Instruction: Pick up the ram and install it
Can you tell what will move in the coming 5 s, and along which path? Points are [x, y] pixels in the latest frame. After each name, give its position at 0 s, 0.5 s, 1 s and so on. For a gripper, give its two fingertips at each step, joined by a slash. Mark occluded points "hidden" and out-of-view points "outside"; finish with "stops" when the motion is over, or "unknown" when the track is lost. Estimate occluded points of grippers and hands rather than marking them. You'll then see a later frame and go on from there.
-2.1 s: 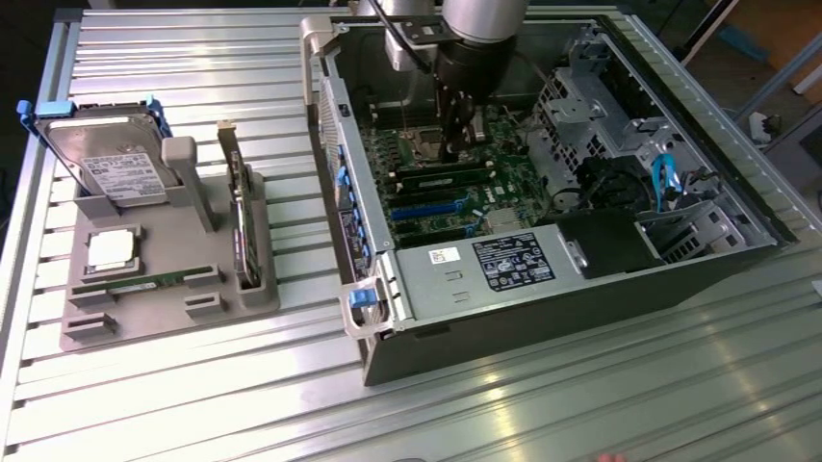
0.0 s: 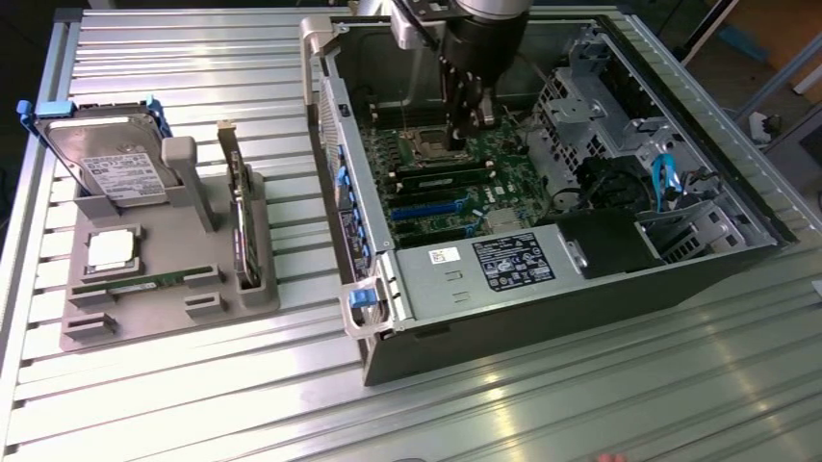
gripper: [456, 139]/[456, 140] [457, 134]/[458, 134] [459, 128]/[460, 129] [462, 120]/[463, 121] [465, 111]/[466, 111] [469, 100]/[470, 101] [472, 93]/[472, 93] [476, 82]/[476, 83] [479, 73]/[479, 73] [482, 65]/[482, 66] [484, 61]/[484, 61]

